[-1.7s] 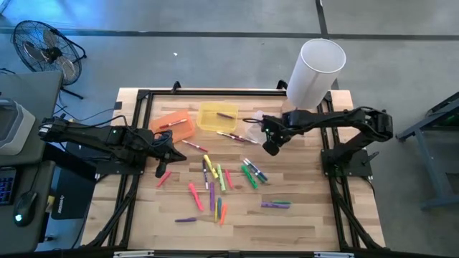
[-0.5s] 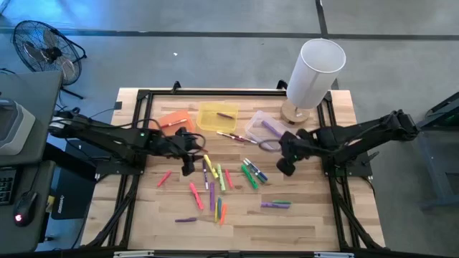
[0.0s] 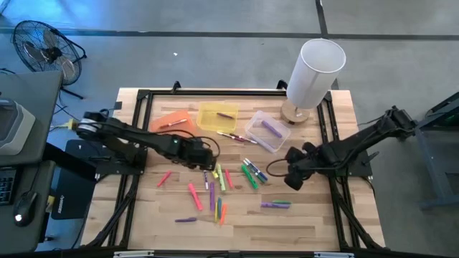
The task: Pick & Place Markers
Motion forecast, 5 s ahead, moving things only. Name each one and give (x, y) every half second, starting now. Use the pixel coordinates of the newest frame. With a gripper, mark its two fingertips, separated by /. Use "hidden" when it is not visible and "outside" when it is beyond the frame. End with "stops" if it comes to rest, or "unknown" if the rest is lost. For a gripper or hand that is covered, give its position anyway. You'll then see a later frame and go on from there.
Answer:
purple and white pen: (205, 174) (205, 174) (203, 174) (199, 172) (186, 155) (173, 133) (172, 130) (172, 127) stops
robot's left gripper: (198, 163)/(206, 164) (199, 172)/(207, 173) (199, 174)/(204, 175) (198, 171)/(200, 172) (187, 156)/(189, 157) (172, 130)/(172, 130) (172, 128)/(173, 130) (171, 126)/(172, 129) (177, 142)/(177, 143) (181, 174)/(182, 174) (182, 167)/(182, 167)
robot's right gripper: (291, 168)/(291, 168) (291, 169)/(291, 169) (291, 169)/(291, 169) (287, 169)/(287, 169) (276, 167)/(276, 167) (267, 161)/(267, 161) (259, 174)/(259, 174) (256, 174)/(256, 174) (257, 176)/(257, 176) (254, 176)/(254, 176) (258, 175)/(258, 175)

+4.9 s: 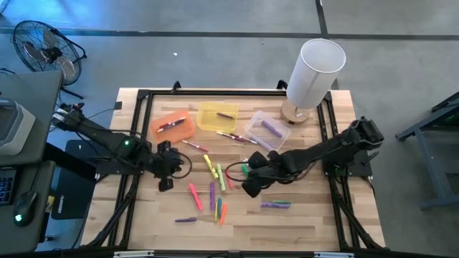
blue and white pen: hidden hidden hidden hidden hidden (260, 169) (255, 161) (250, 153) (246, 147) (245, 145) (244, 143)
robot's left gripper: (181, 169)/(181, 169) (183, 168)/(183, 168) (182, 169)/(182, 169) (182, 169)/(182, 169) (182, 169)/(182, 169) (185, 166)/(185, 166) (212, 152)/(215, 161) (235, 143)/(238, 154) (248, 139)/(252, 150) (253, 142)/(253, 143) (252, 141)/(252, 143)
robot's right gripper: (253, 174)/(253, 174) (264, 175)/(264, 175) (260, 173)/(262, 170) (260, 174)/(262, 171) (265, 177)/(266, 175) (271, 180)/(272, 179) (264, 163)/(265, 162) (253, 154)/(253, 152) (251, 153)/(251, 152) (251, 152)/(251, 150) (251, 147)/(253, 143)

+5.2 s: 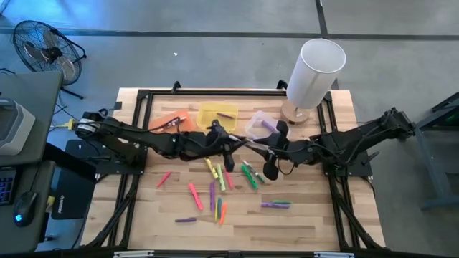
blue and white pen: (242, 142) hidden (171, 127) (175, 132) stops
thin red marker: (164, 178) (164, 178) (164, 178) (164, 178) (164, 178) (164, 178) (164, 178) (164, 178) (164, 178) hidden (206, 130)
robot's left gripper: (246, 137)/(247, 139) (201, 124)/(202, 125) (173, 124)/(174, 125) (171, 122)/(173, 126) (175, 121)/(178, 125) (173, 150)/(178, 154) (163, 173)/(167, 176) (162, 178)/(166, 181) (162, 177)/(163, 178) (182, 171)/(182, 171) (209, 129)/(210, 130)
robot's right gripper: (252, 149)/(254, 143) (257, 148)/(260, 143) (260, 147)/(263, 143) (259, 139)/(263, 135) (267, 149)/(269, 147) (275, 158)/(275, 157) (275, 159)/(275, 159) (272, 159)/(272, 159) (270, 158)/(270, 158) (269, 158)/(269, 158) (266, 158)/(266, 158)

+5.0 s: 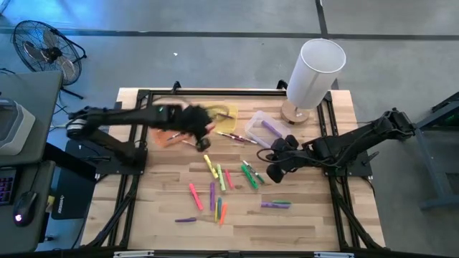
thin red marker: (206, 130) (215, 122) (221, 118) stops
green highlighter: (249, 176) (249, 176) (249, 176) (249, 176) (249, 176) (249, 176) (249, 176) (249, 176) hidden hidden (255, 132)
robot's left gripper: (209, 129)/(210, 130) (218, 113)/(218, 115) (216, 113)/(217, 116) (218, 128)/(220, 131) (219, 175)/(219, 176) (196, 176)/(196, 176) (182, 163)/(182, 163) stops
robot's right gripper: (266, 158)/(266, 158) (266, 154)/(266, 154) (266, 153)/(266, 153) (266, 157)/(266, 157) (266, 161)/(267, 161) (251, 159)/(251, 159) (248, 173)/(248, 173) (251, 181)/(254, 179) (253, 185)/(256, 183) (245, 183)/(247, 181) (260, 141)/(262, 139)

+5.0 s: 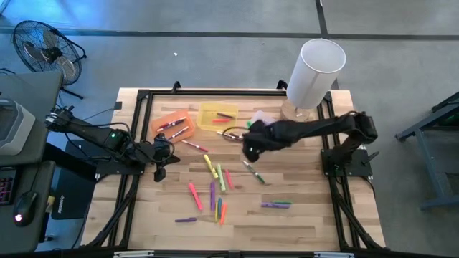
green highlighter: (255, 132) hidden hidden hidden (269, 138) stops
thin dark purple marker: (186, 220) (186, 220) (186, 220) (186, 220) (186, 220) (186, 220) hidden hidden hidden hidden (201, 143)
robot's left gripper: (180, 160)/(180, 160) (180, 159)/(180, 160) (180, 158)/(180, 158) (180, 151)/(181, 156) (191, 159)/(191, 166) (197, 185)/(197, 191) (189, 215)/(189, 221) (185, 217)/(185, 222) (183, 220)/(183, 222) (193, 186)/(193, 187) (206, 135)/(206, 136)
robot's right gripper: (260, 141)/(262, 139) (275, 136)/(277, 134) (276, 141)/(279, 138) (273, 140)/(277, 138) (272, 162)/(275, 159) (280, 177)/(283, 174) (282, 177)/(285, 174) (282, 176)/(284, 172) (282, 176)/(284, 173) (279, 179)/(282, 176) (276, 175)/(279, 172)

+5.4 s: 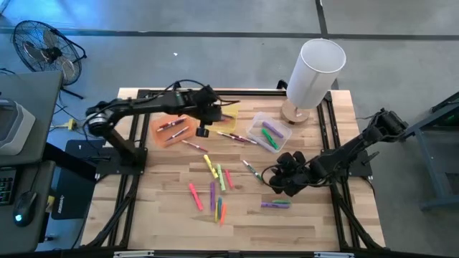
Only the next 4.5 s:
robot's left gripper: (217, 119)/(217, 120) (217, 115)/(217, 118) (216, 109)/(216, 113) (228, 135)/(228, 137) (222, 181)/(222, 181) (200, 171)/(200, 171) (185, 162)/(185, 162) (186, 163)/(186, 163) (186, 163)/(186, 163) (196, 157)/(197, 162)
robot's right gripper: (271, 170)/(274, 167) (267, 164)/(270, 162) (267, 164)/(270, 161) (268, 170)/(270, 167) (268, 171)/(270, 169) (258, 168)/(259, 168) (252, 167)/(253, 166) (253, 174)/(256, 170) (254, 175)/(255, 175) (235, 167)/(235, 167)

